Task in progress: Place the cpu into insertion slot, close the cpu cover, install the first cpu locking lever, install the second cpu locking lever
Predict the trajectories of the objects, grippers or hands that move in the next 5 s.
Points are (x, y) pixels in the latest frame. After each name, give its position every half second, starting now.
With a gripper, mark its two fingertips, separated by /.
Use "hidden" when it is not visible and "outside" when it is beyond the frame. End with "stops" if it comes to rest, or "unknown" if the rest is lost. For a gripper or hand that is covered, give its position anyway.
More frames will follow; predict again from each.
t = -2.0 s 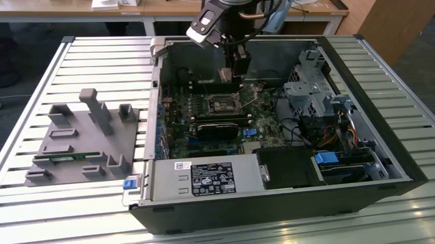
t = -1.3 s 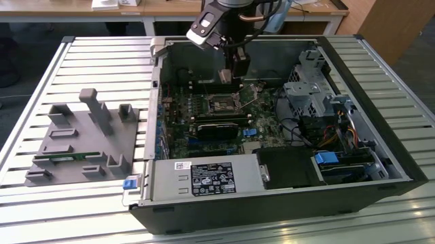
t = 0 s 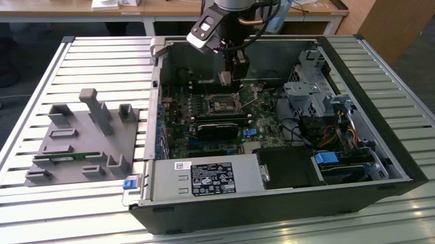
silver CPU chip: (228, 78) (228, 79) (228, 80) (228, 82) (227, 84) (227, 85) (227, 87) (227, 88) stops
gripper: (234, 91)/(230, 78) (234, 92)/(229, 79) (234, 94)/(229, 81) (234, 96)/(229, 83) (233, 98)/(229, 85) (233, 100)/(229, 87) (232, 101)/(229, 88) (232, 102)/(228, 89) stops

